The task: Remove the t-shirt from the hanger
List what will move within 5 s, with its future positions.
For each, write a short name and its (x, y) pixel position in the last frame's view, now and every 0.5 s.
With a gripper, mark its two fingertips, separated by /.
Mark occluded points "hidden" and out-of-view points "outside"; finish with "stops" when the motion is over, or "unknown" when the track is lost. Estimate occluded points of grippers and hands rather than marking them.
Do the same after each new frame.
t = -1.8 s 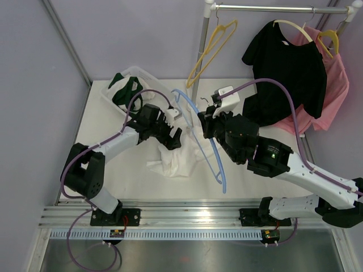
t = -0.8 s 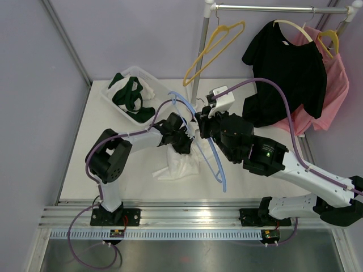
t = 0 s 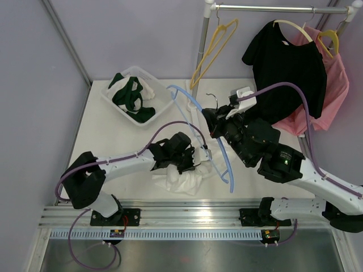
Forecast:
white t-shirt: (190, 168) (192, 162) (152, 117) (146, 100) (144, 92) (146, 97) (146, 98) (145, 97) stops
blue hanger: (205, 133) (208, 131) (206, 134) (204, 133) (203, 133) (203, 133) (203, 133) (212, 139) (234, 155) (252, 153) (259, 133)
robot's left gripper: (194, 168)/(195, 168) (187, 156)/(187, 157) (145, 106)/(146, 106) (122, 56)/(123, 56) (134, 77)/(134, 77) (148, 91)/(149, 91) (135, 94)/(151, 98) (126, 83)/(145, 89) (148, 105)/(164, 116) (149, 105)/(165, 117) (152, 107)/(168, 120)
robot's right gripper: (204, 109)/(205, 109) (211, 109)/(211, 109) (206, 111)/(206, 111) (201, 110)/(201, 110) (201, 111)/(201, 111) (201, 111)/(201, 111) (201, 111)/(201, 111) (202, 113)/(203, 113) (227, 125)/(227, 125) (257, 126)/(257, 126) (269, 108)/(269, 108)

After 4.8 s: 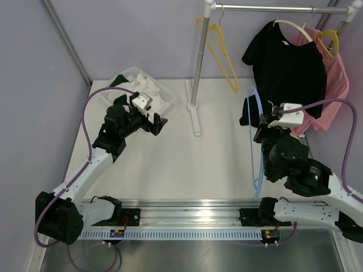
blue hanger: (259, 139) (261, 118) (262, 98) (261, 85) (253, 82) (252, 79) (250, 63) (245, 54) (241, 47) (236, 40) (237, 41)
robot's left gripper: (152, 107)/(167, 119) (153, 108)/(168, 121) (155, 109)/(170, 122) (157, 112)/(171, 125) (160, 114)/(173, 127) stops
robot's right gripper: (263, 114)/(263, 114) (263, 95)/(263, 95) (269, 71)/(269, 71) (264, 56)/(265, 56) (251, 54)/(251, 54) (258, 50)/(258, 50) (254, 38)/(254, 38) (246, 27)/(246, 27) (245, 21)/(245, 21) (239, 14)/(239, 14) (238, 16)/(238, 16)

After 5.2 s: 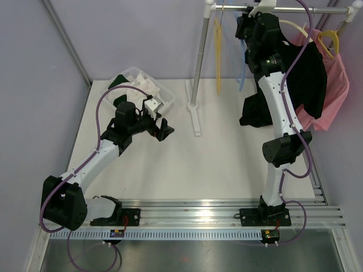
blue hanger: (238, 42) (240, 50) (242, 52) (245, 57) (246, 54) (245, 53) (242, 53) (237, 52) stops
robot's right gripper: (240, 19)/(240, 19) (243, 23)/(243, 23) (243, 25)/(244, 25) (242, 27)/(244, 27) (238, 26)/(244, 26) (236, 29)/(249, 28) (233, 24)/(245, 23) (224, 26)/(235, 24) (216, 29)/(231, 26) (224, 34)/(247, 31) (255, 33)/(283, 35)

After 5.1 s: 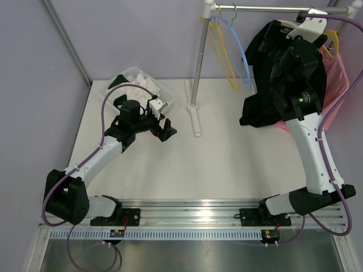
black t-shirt: (285, 76) (285, 76) (285, 76) (285, 76) (285, 76) (282, 69) (276, 59) (267, 64) (259, 69) (254, 71) (253, 70)
cream hanger: (299, 34) (299, 34) (299, 34) (299, 34) (300, 33) (302, 27) (301, 19) (285, 25) (270, 32) (262, 35) (262, 35)
robot's right gripper: (273, 32)/(300, 40) (281, 42)/(311, 48) (301, 30)/(330, 36) (299, 40)/(324, 45) (304, 40)/(328, 46) (312, 42)/(317, 43) (300, 40)/(302, 40) (286, 42)/(288, 42) (267, 46)/(275, 45) (264, 44)/(280, 41) (262, 30)/(278, 28)

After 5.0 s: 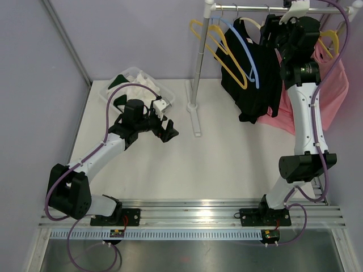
blue hanger: (238, 52) (238, 52) (238, 51) (237, 51) (237, 50) (238, 50) (238, 50) (233, 51) (231, 52) stops
black t-shirt: (252, 70) (252, 70) (252, 70) (251, 70) (250, 70) (250, 67) (250, 69) (255, 86) (263, 110) (261, 139) (251, 154)
cream hanger: (261, 35) (261, 35) (261, 34) (261, 34) (261, 35) (262, 31) (263, 33) (273, 49) (284, 69) (274, 105) (249, 131)
robot's left gripper: (168, 119)/(179, 133) (168, 120)/(179, 133) (168, 120)/(179, 133) (168, 120)/(179, 134) (168, 120)/(179, 134) (168, 119)/(179, 132) (168, 119)/(179, 132) (167, 118)/(178, 132) (157, 110)/(171, 124) (155, 114)/(169, 131) (162, 119)/(173, 138)
robot's right gripper: (262, 29)/(278, 27) (257, 27)/(266, 26) (258, 24)/(265, 23) (259, 22)/(263, 22) (261, 22)/(261, 22) (262, 20)/(262, 20) (258, 19)/(258, 19) (274, 34)/(274, 34) (289, 60)/(289, 60) (280, 92)/(280, 92) (256, 123)/(256, 123)

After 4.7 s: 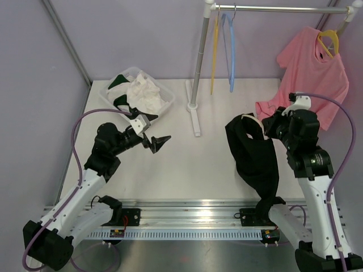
black t-shirt: (256, 156) (245, 153) (234, 155) (226, 154) (220, 150) (210, 150) (204, 150) (203, 148) stops
cream hanger: (261, 129) (237, 132) (219, 135) (206, 134) (198, 130) (183, 130) (174, 129) (173, 127) (173, 124) (174, 123) (177, 122)
robot's left gripper: (159, 117)/(171, 135) (166, 121)/(176, 141) (169, 125)/(178, 145) (164, 120)/(175, 139) (165, 137)/(172, 162) (174, 139)/(179, 162) (173, 136)/(180, 157) (176, 145)/(177, 146) (171, 134)/(171, 134) (159, 119)/(161, 121) (153, 113)/(160, 122)
robot's right gripper: (265, 120)/(265, 120) (236, 123)/(236, 123) (213, 125)/(213, 125) (207, 123)/(207, 123) (195, 121)/(195, 121) (180, 120)/(180, 120) (169, 120)/(169, 120) (166, 119)/(166, 119) (165, 117)/(165, 117) (171, 116)/(171, 116) (180, 116)/(180, 116)

